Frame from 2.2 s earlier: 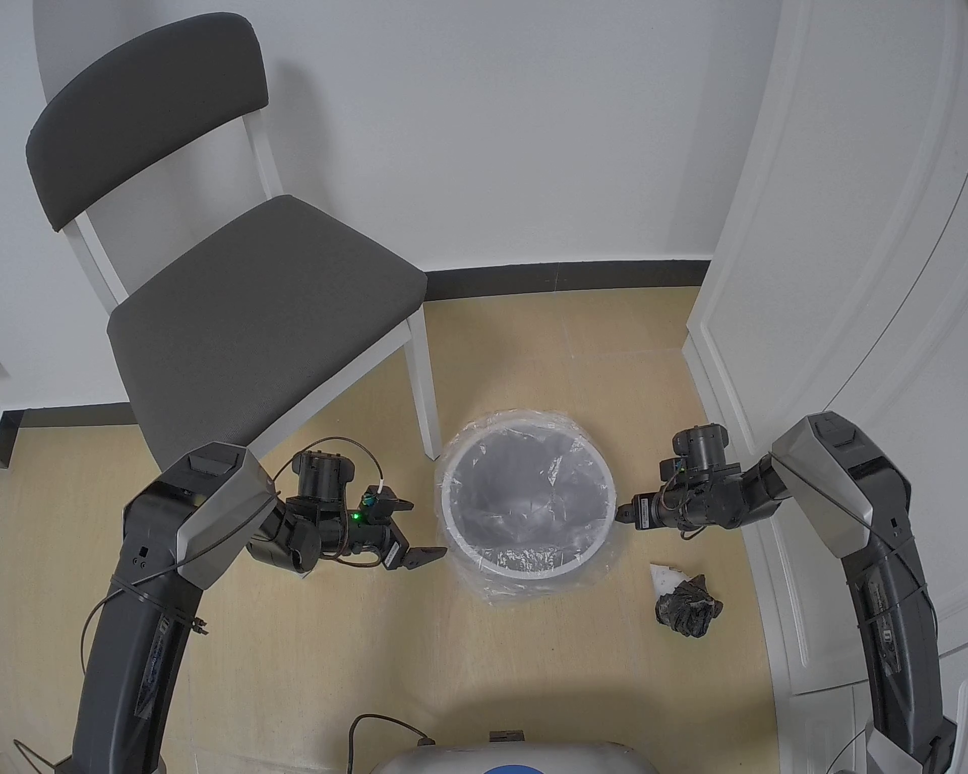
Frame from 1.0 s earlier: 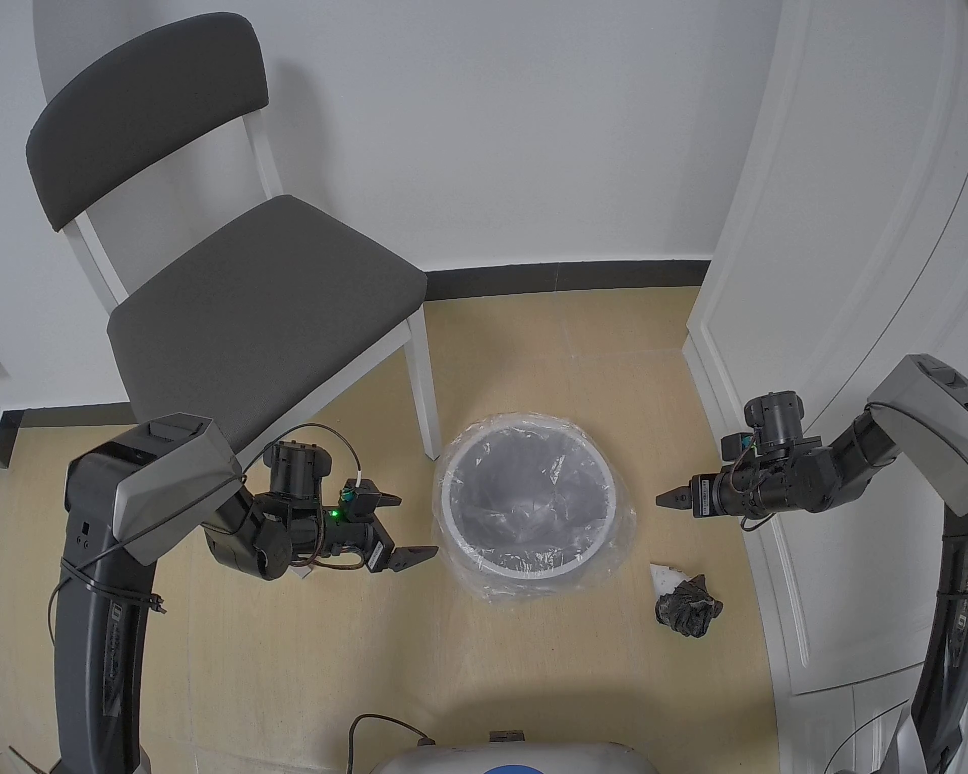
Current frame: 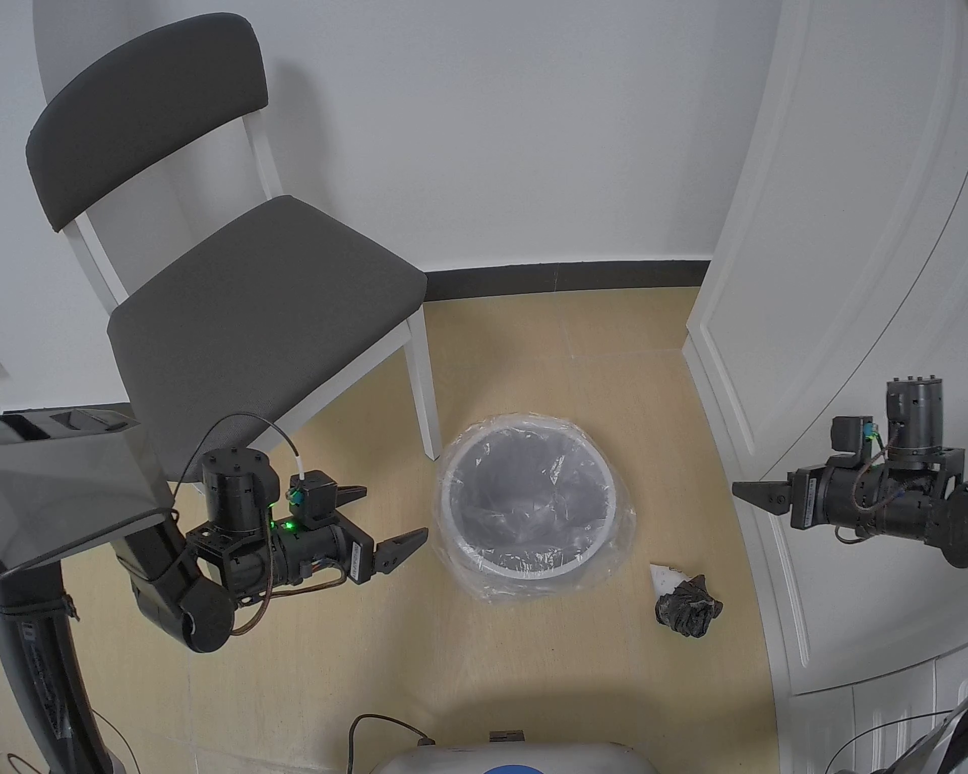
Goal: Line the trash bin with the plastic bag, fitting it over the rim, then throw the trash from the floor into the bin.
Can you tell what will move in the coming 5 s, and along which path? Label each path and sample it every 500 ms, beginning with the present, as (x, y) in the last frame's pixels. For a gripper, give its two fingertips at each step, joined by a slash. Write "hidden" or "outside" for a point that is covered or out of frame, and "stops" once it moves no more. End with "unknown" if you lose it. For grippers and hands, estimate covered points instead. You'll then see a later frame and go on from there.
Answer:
crumpled black plastic with white paper: (685, 602) (685, 602) (685, 602) (685, 602) (685, 602) (685, 602) (685, 602) (685, 602) (685, 602) (683, 589) (681, 570)
robot's left gripper: (364, 492)/(424, 533) (321, 471)/(395, 507) (235, 446)/(317, 476) (182, 454)/(264, 475) (164, 466)/(245, 483) (167, 471)/(248, 489) (174, 476)/(255, 495) (184, 485)/(266, 504) (199, 502)/(281, 522) (215, 508)/(295, 537) (218, 512)/(297, 542)
robot's right gripper: (737, 489)/(789, 479) (807, 503)/(856, 485) (833, 492)/(882, 476) (772, 478)/(832, 467) (714, 522)/(772, 512) (707, 572)/(761, 563) (684, 581)/(735, 579) (673, 535)/(724, 537) (666, 554)/(715, 560) (666, 540)/(713, 551) (662, 538)/(709, 548)

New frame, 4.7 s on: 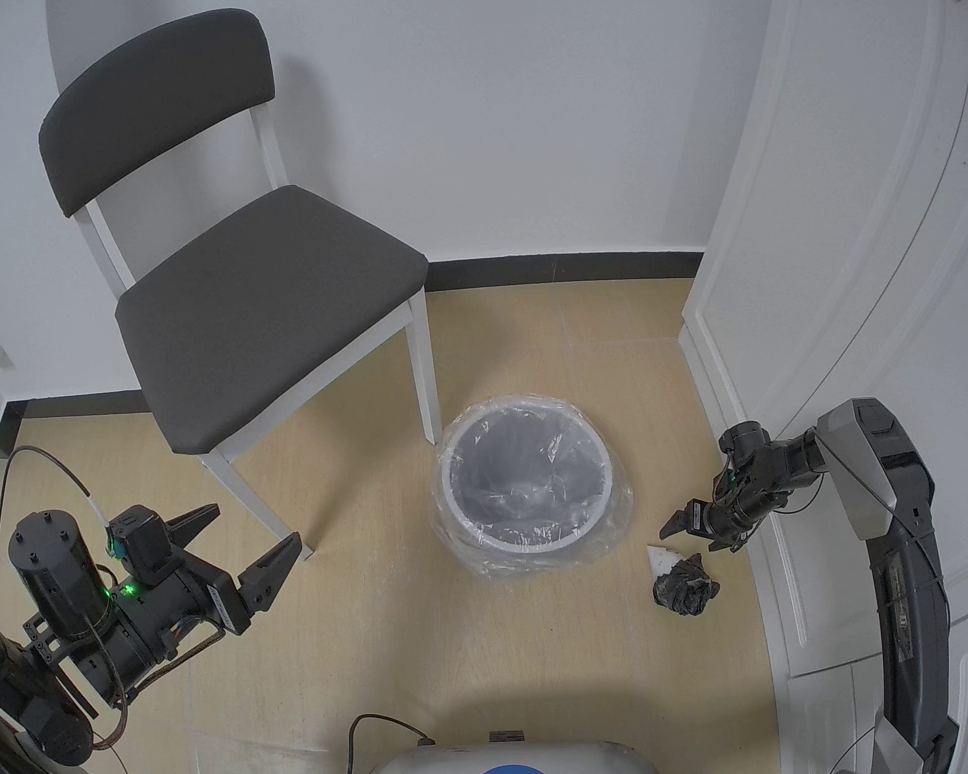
crumpled black plastic with white paper: (682, 580) (680, 563) (677, 551) (674, 540) (678, 519) (691, 452) (687, 425) (670, 428) (637, 451) (595, 484) (575, 500)
robot's right gripper: (664, 538)/(710, 549) (663, 535)/(710, 545) (673, 557)/(709, 562) (690, 546)/(692, 546) (696, 519)/(698, 520) (713, 458)/(716, 459) (714, 433)/(717, 433) (699, 432)/(702, 431) (676, 455)/(679, 454) (612, 498)/(616, 497) (589, 502)/(593, 501)

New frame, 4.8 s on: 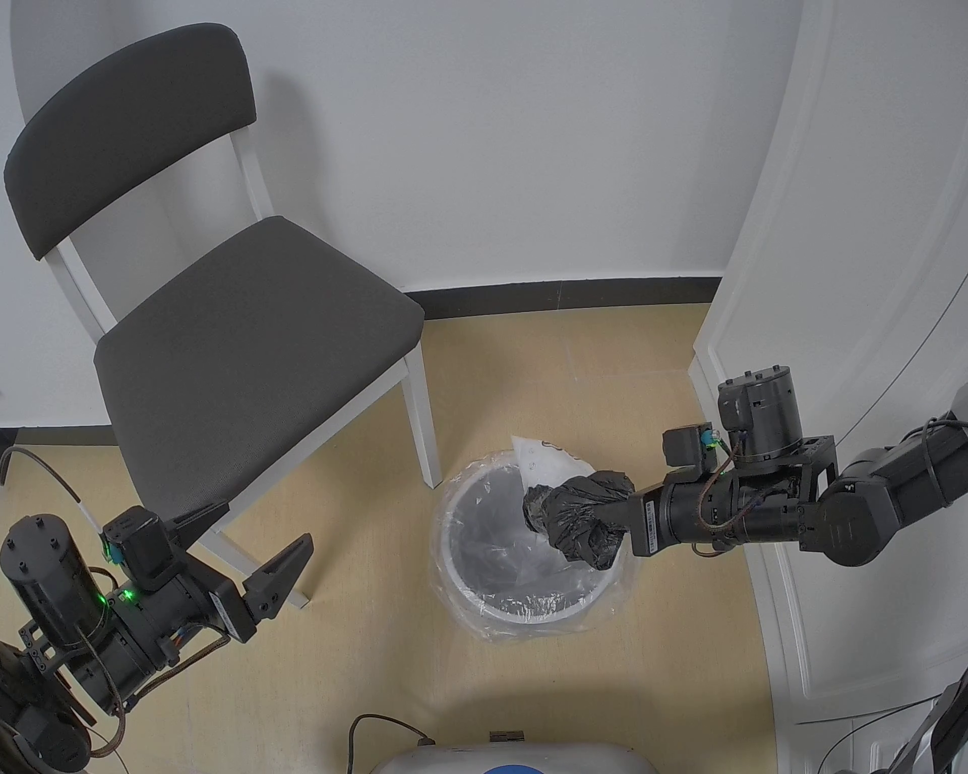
crumpled black plastic with white paper: (576, 506) (574, 490) (572, 473) (570, 456) (575, 447) (566, 464) (564, 512) (564, 556) (553, 545) (555, 543) (557, 556)
robot's left gripper: (226, 507)/(307, 542) (226, 507)/(308, 543) (227, 508)/(309, 544) (227, 508)/(309, 545) (236, 520)/(319, 559) stops
robot's right gripper: (598, 512)/(602, 511) (579, 464)/(583, 463) (582, 447)/(585, 446) (581, 466)/(585, 465) (590, 451)/(594, 450) (581, 469)/(585, 468) (582, 515)/(585, 514) (583, 558)/(586, 556) (567, 545)/(570, 543) (565, 535)/(568, 534) (548, 546)/(580, 534)

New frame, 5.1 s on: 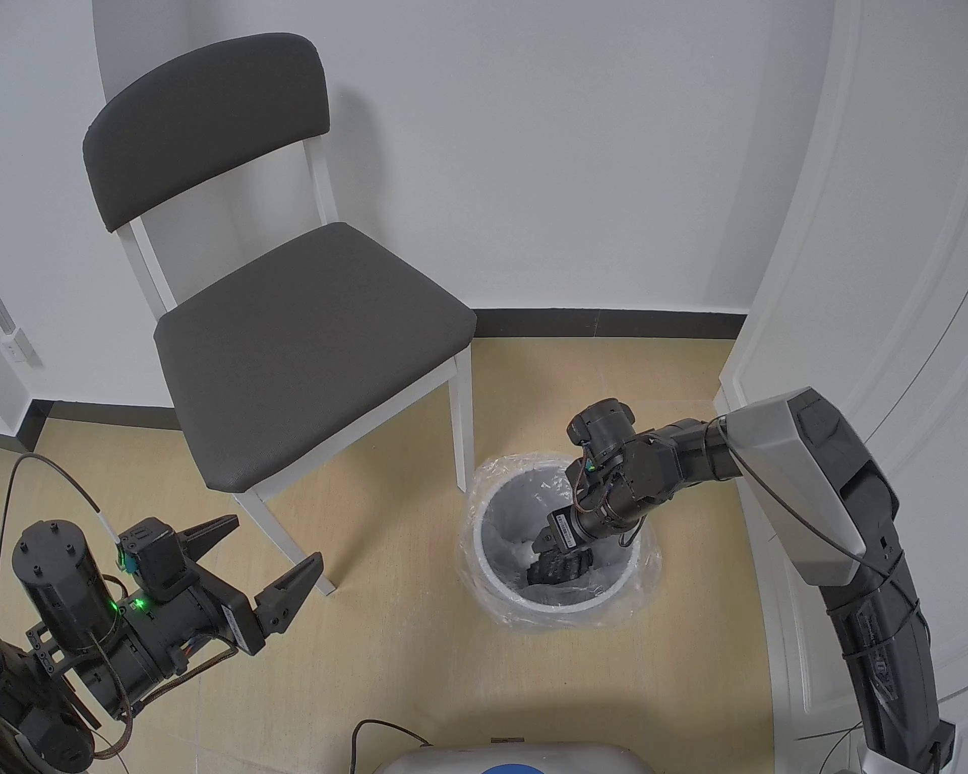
robot's left gripper: (236, 522)/(317, 560) (236, 523)/(318, 561) (238, 524)/(320, 562) (240, 526)/(321, 564) (231, 500)/(314, 536) (154, 396)/(232, 412) (65, 279)/(140, 275) (25, 266)/(92, 255) outside outside outside
robot's right gripper: (539, 549)/(589, 529) (545, 536)/(603, 515) (560, 510)/(622, 488) (580, 456)/(647, 436) (647, 381)/(718, 366) (762, 254)/(828, 269) (904, 165)/(949, 207) outside outside stops

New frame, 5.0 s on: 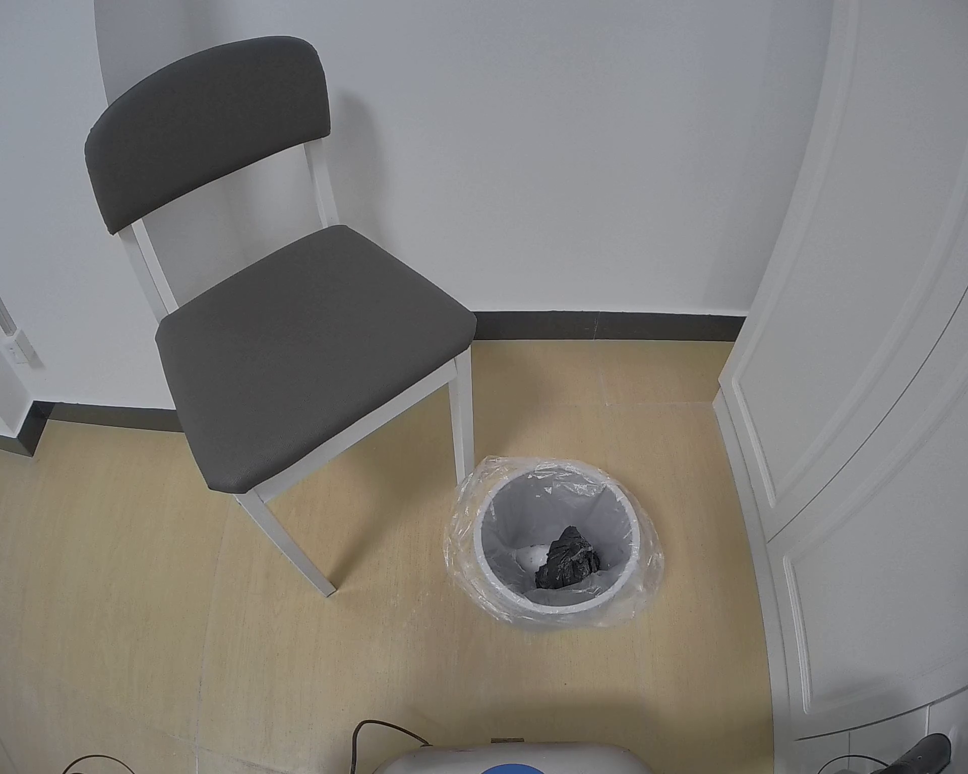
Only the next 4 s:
robot's left gripper: outside outside outside outside (7, 617)/(68, 647) (30, 641)/(90, 665) (30, 642)/(91, 666) (45, 649)/(117, 688) (45, 649)/(116, 687)
robot's right gripper: outside outside outside outside outside (930, 630)/outside (908, 652)/(961, 613) (900, 660)/(952, 624) (901, 659)/(953, 624)

